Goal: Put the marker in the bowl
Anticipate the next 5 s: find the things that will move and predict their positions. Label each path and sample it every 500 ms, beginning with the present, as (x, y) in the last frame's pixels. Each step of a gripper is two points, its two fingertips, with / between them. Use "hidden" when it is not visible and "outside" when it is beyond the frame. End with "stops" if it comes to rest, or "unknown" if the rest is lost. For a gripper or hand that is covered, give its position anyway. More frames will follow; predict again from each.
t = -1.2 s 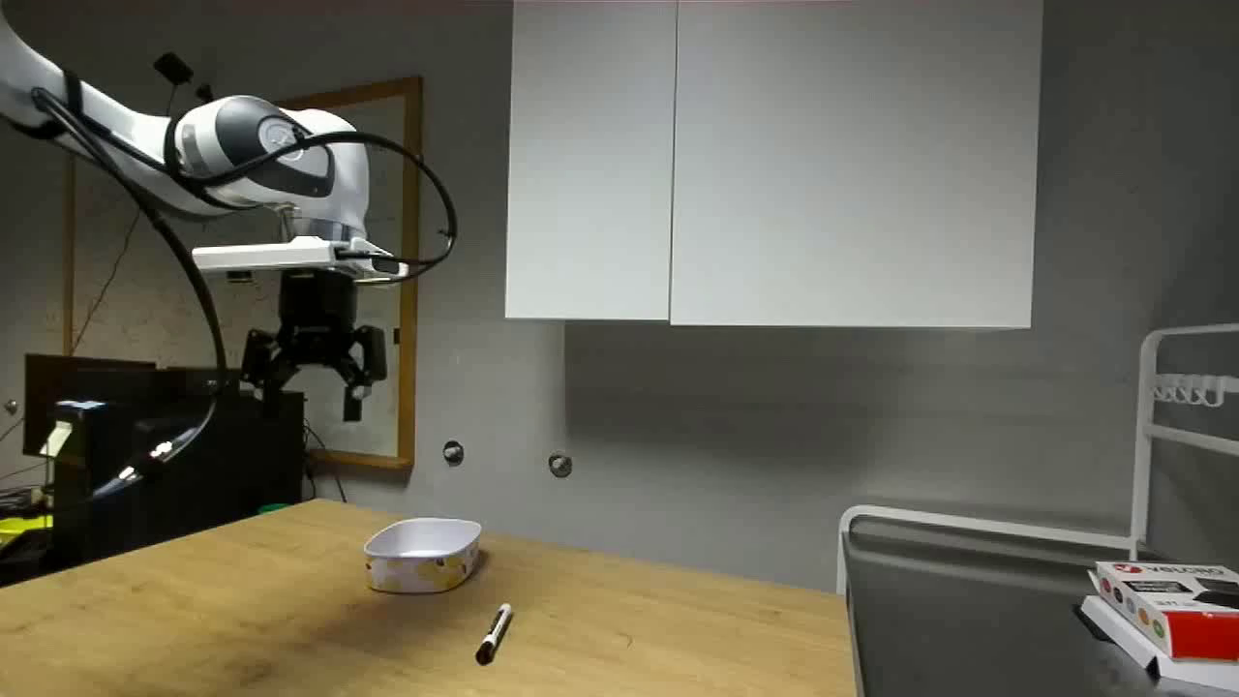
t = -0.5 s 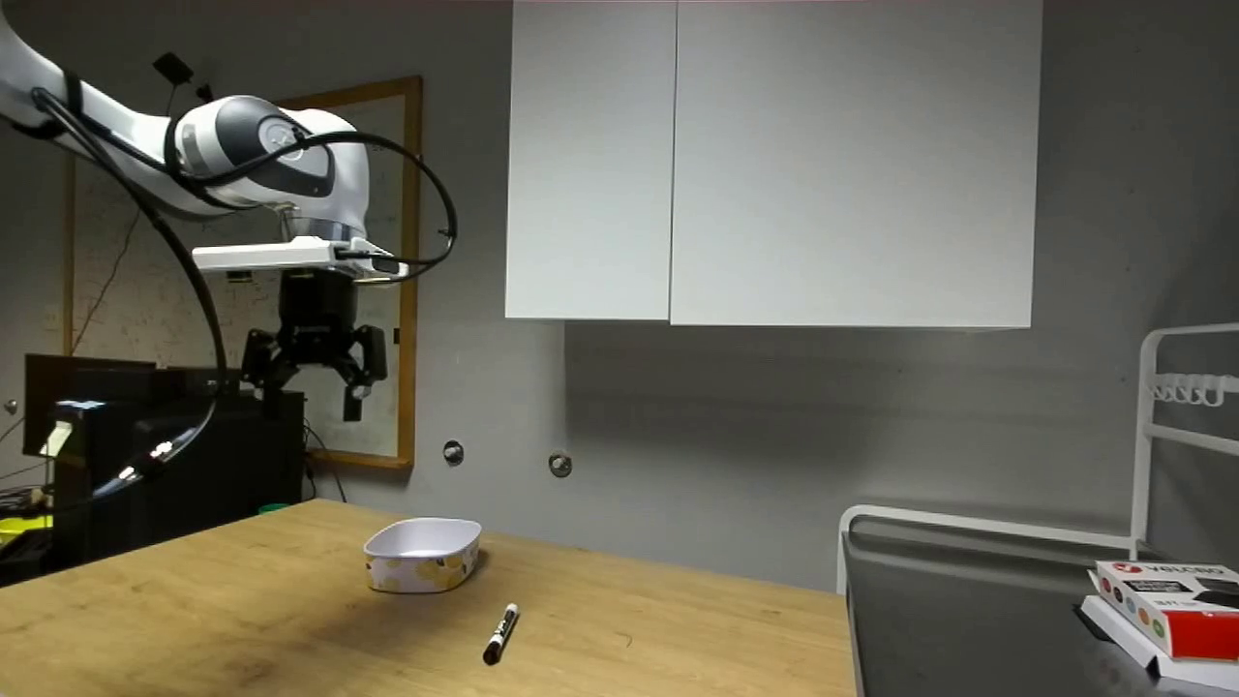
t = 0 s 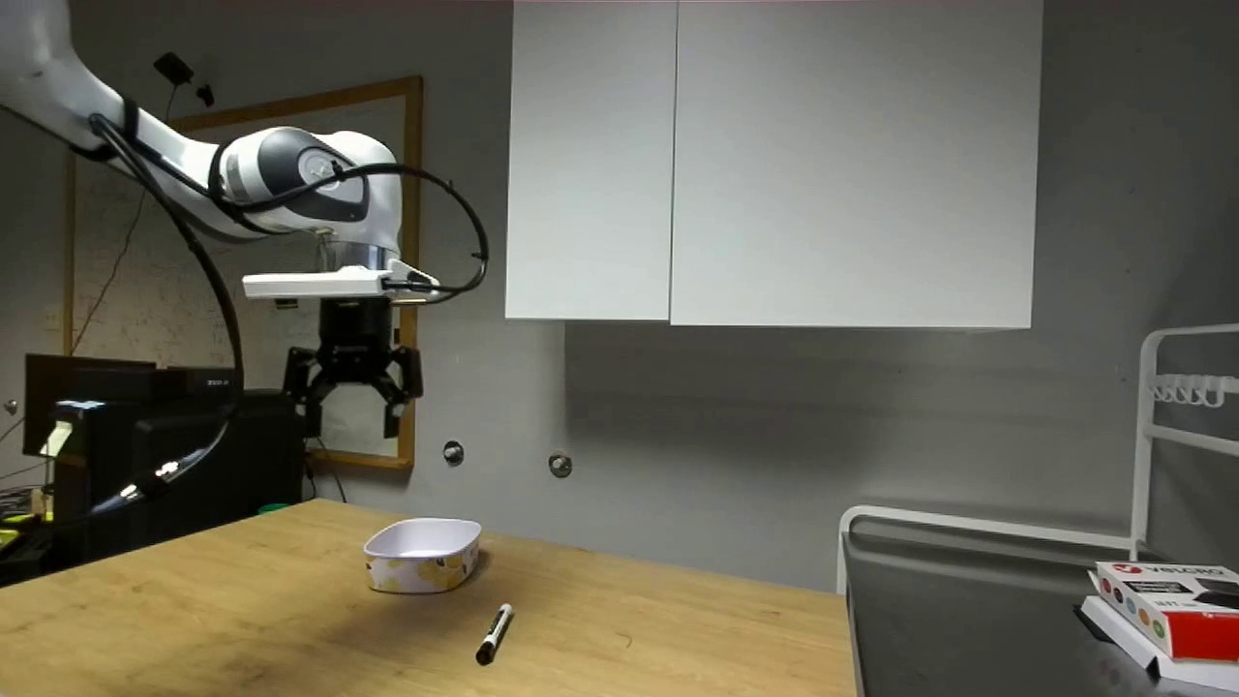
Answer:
black and white marker: (494, 635) (496, 635) (497, 635) (496, 635) (498, 635) (498, 635) (498, 635) (497, 608) (496, 581) (485, 526) (453, 451)
gripper: (388, 436)/(315, 437) (452, 505)/(379, 496) (473, 536)/(405, 524) (486, 573)/(423, 561) (509, 607)/(447, 592) (523, 618)/(462, 605) (521, 641)/(460, 627) (507, 647)/(479, 641) (505, 627)/(492, 626) (502, 521)/(490, 520) (469, 436)/(460, 436)

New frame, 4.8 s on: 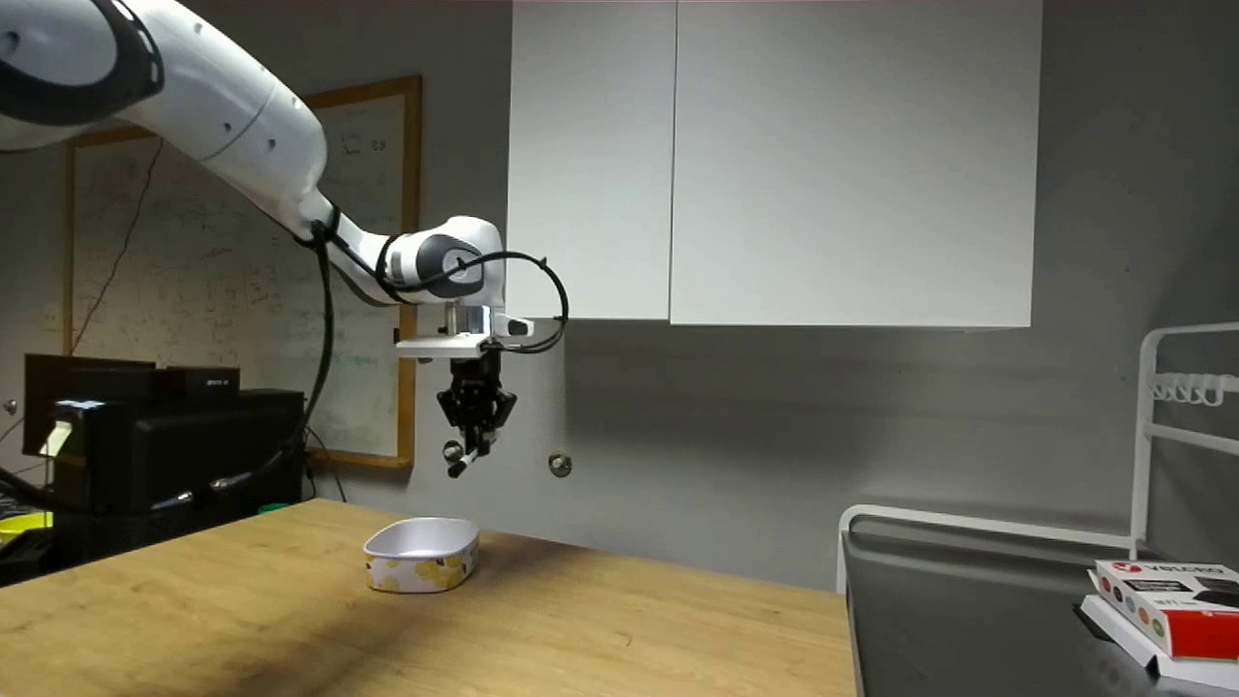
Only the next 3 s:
black and white marker: (467, 459) (435, 442) (428, 480) (431, 500) (434, 519) (437, 554) hidden
gripper: (484, 456)/(474, 455) (447, 437)/(439, 437) (438, 480)/(431, 480) (441, 510)/(434, 510) (446, 517)/(438, 518) (456, 511)/(436, 514) (471, 497)/(438, 503)

